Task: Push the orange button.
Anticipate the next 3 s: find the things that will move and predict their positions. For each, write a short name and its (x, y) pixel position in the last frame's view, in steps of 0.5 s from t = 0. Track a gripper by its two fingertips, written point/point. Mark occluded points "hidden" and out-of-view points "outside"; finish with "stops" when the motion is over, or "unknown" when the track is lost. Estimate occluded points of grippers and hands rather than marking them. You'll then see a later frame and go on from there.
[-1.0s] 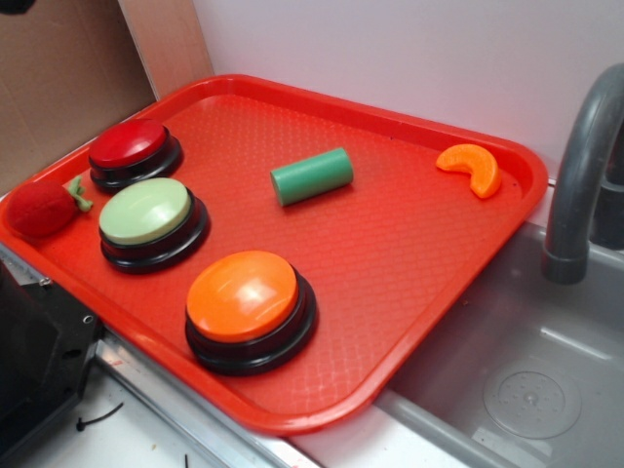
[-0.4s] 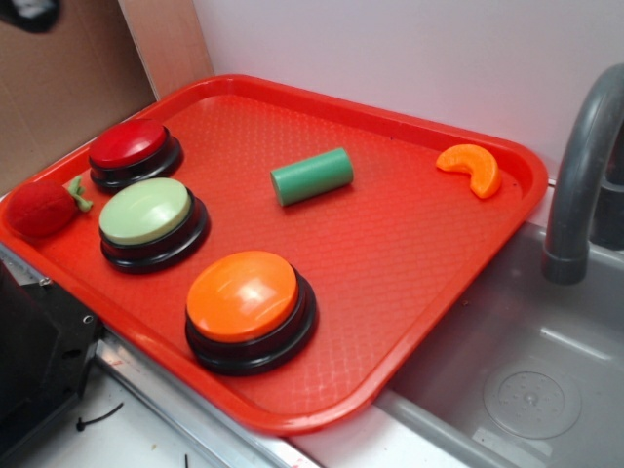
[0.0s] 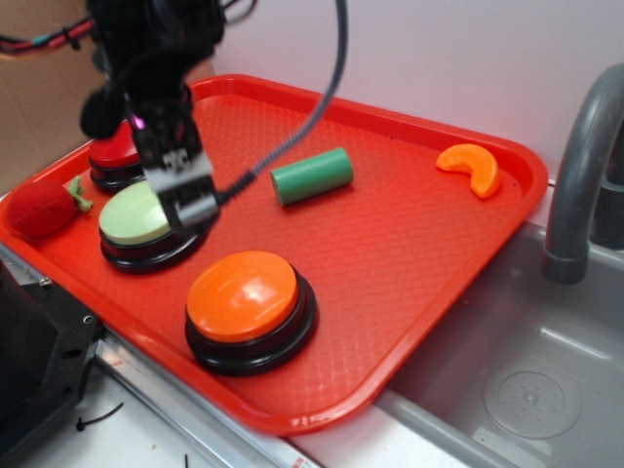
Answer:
robot's right gripper: (172, 140)/(200, 205) (200, 213)/(224, 280) (217, 226)/(240, 294) (273, 271)/(295, 340) (243, 237)/(261, 301) (242, 162)/(261, 224) (227, 136)/(248, 195)

